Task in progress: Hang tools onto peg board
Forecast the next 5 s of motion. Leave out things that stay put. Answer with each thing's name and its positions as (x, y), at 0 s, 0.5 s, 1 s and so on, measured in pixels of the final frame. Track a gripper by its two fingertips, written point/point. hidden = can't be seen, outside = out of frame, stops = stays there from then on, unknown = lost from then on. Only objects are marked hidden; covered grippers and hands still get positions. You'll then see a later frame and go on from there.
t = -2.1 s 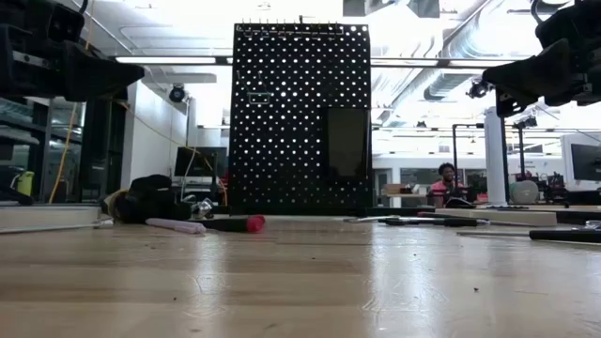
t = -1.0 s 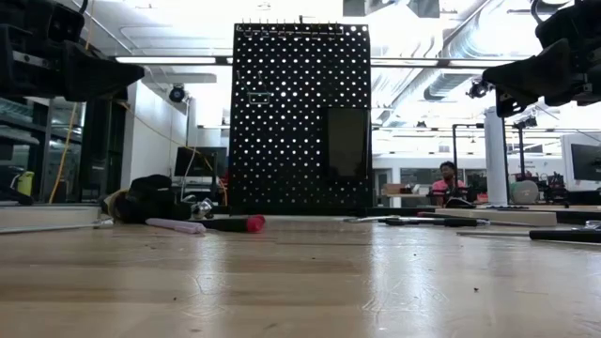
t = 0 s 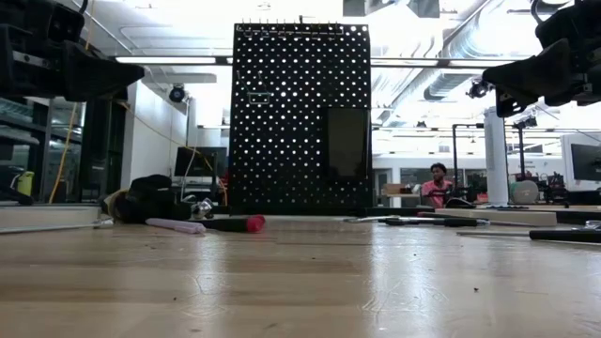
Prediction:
slim black screwdriver: (474, 220) (474, 220) (474, 220) (474, 220) (474, 220) (474, 220) (474, 220) (474, 220) (474, 220) (474, 220) (447, 164)
robot's left gripper: (145, 60)/(145, 60) (145, 48)/(145, 48) (156, 9)/(156, 9) (195, 16)/(195, 16) (231, 10)/(231, 10) (210, 49)/(210, 49) (192, 87)/(195, 80) (200, 136)/(208, 123) stops
robot's right gripper: (484, 78)/(484, 78) (484, 78)/(484, 78) (484, 78)/(484, 78) (479, 80)/(479, 80) outside (446, 52)/(446, 52) outside (423, 23)/(425, 27) (454, 155)/(463, 155) (436, 213)/(446, 208) (445, 235)/(446, 234)

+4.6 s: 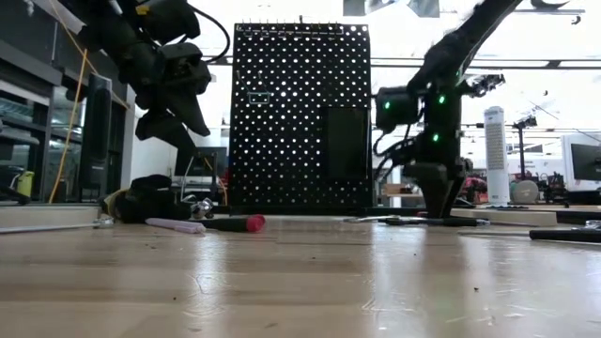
slim black screwdriver: (474, 220) (440, 150) (406, 80) (374, 50) (358, 76) (356, 92) hidden hidden hidden hidden hidden
red-capped black screwdriver: (543, 236) (543, 236) (543, 236) (543, 236) (543, 236) (543, 236) (543, 236) (543, 236) (543, 236) (552, 237) (590, 240)
robot's left gripper: (198, 141)/(208, 123) (199, 139)/(206, 123) (200, 139)/(205, 124) (213, 130)/(218, 114) (216, 129)/(222, 114) (216, 129)/(222, 114) (213, 131)/(220, 116) (212, 127)/(219, 106) (212, 124)/(216, 103) (211, 125)/(215, 105) (268, 42)/(266, 9)
robot's right gripper: (436, 223)/(446, 217) (448, 231)/(448, 230) (455, 155)/(456, 156) (368, 7)/(370, 9) (349, 62)/(351, 63) (342, 61)/(358, 70) (374, 56)/(389, 66) (475, 115)/(482, 137) outside outside outside

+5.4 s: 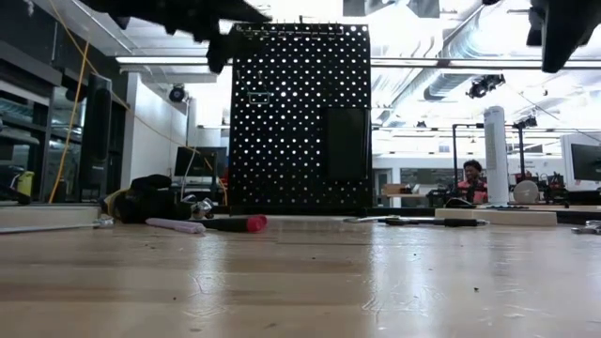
red-capped black screwdriver: hidden (574, 254) (557, 246) (547, 242) (532, 237) (524, 232) (538, 228) (548, 227) (554, 228) (551, 231) (533, 229)
robot's left gripper: (271, 39)/(272, 13) (222, 90)/(216, 66) (214, 73)/(212, 42) (206, 67)/(202, 33) (168, 30)/outside outside outside outside outside outside outside
robot's right gripper: (552, 69)/(552, 69) outside (499, 234)/(476, 221) (490, 286)/(480, 277) (477, 270)/(478, 269) (382, 113)/(382, 114) (479, 195)/(487, 194) (507, 245)/(537, 241) (529, 235)/(532, 234) (491, 169)/(491, 169) (531, 170)/(534, 168)

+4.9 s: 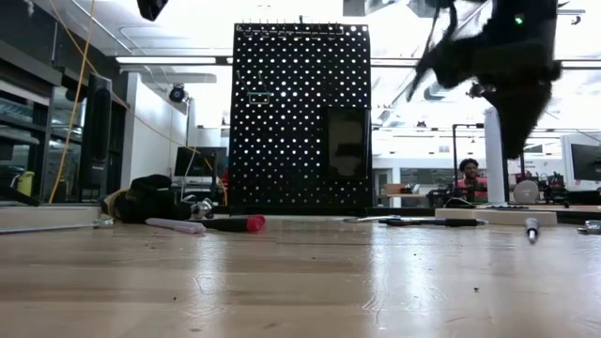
red-capped black screwdriver: (532, 229) (541, 230) (551, 230) (569, 232) (534, 193) (451, 101) (409, 37) (406, 11) hidden hidden hidden
silver wrench: (592, 227) (589, 228) (586, 228) (574, 227) (561, 227) stops
robot's left gripper: outside outside outside (228, 22)/outside (227, 25)/(228, 2) outside outside outside outside outside outside
robot's right gripper: (516, 160)/(517, 160) (517, 205)/(565, 200) (526, 239)/(585, 241) (562, 244)/(569, 243) (504, 197)/(507, 197) (446, 109)/(448, 110) (372, 31)/(374, 32) outside outside outside outside

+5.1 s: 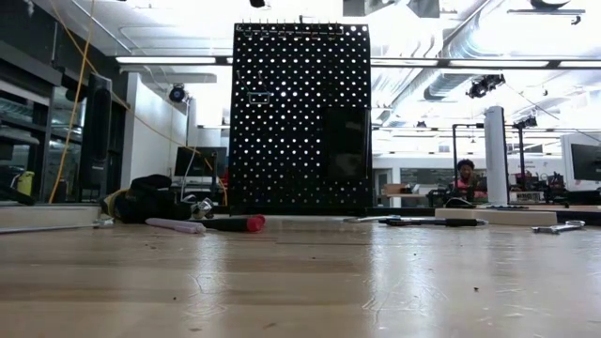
red-capped black screwdriver: hidden hidden (294, 1) (292, 4) (303, 3) hidden hidden hidden (365, 14) (362, 62) (357, 82)
robot's left gripper: outside outside outside outside outside outside outside outside (286, 5)/outside outside outside
robot's right gripper: outside outside outside outside outside outside outside outside (351, 20)/(352, 21) (353, 54)/(354, 54) (345, 81)/(346, 82)

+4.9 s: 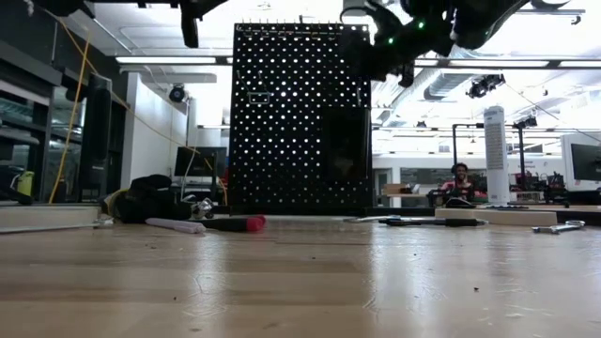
red-capped black screwdriver: (358, 80) (355, 94) hidden hidden hidden hidden hidden hidden hidden hidden hidden
red-capped black screwdriver: (216, 222) (216, 222) (216, 222) (216, 222) (217, 222) (225, 222) (237, 222) (261, 221) (264, 221) (261, 221) (252, 223)
red-capped black screwdriver: hidden hidden hidden hidden hidden (235, 220) (259, 220) (278, 220) (293, 219) (302, 218) (304, 218)
robot's left gripper: outside outside (247, 16)/(248, 1) (257, 126)/(247, 115) (250, 179)/(227, 184) (245, 215)/(229, 221) (225, 221)/(224, 222) (269, 153)/(269, 153) (270, 143)/(270, 143) (264, 168)/(261, 168) (271, 189)/(253, 190)
robot's right gripper: (347, 77)/(348, 78) (338, 75)/(350, 82) (357, 40)/(369, 53) (385, 38)/(396, 58) (392, 26)/(403, 51) (393, 26)/(403, 51) (394, 24)/(404, 50) (394, 0)/(402, 28) outside/(410, 14) stops

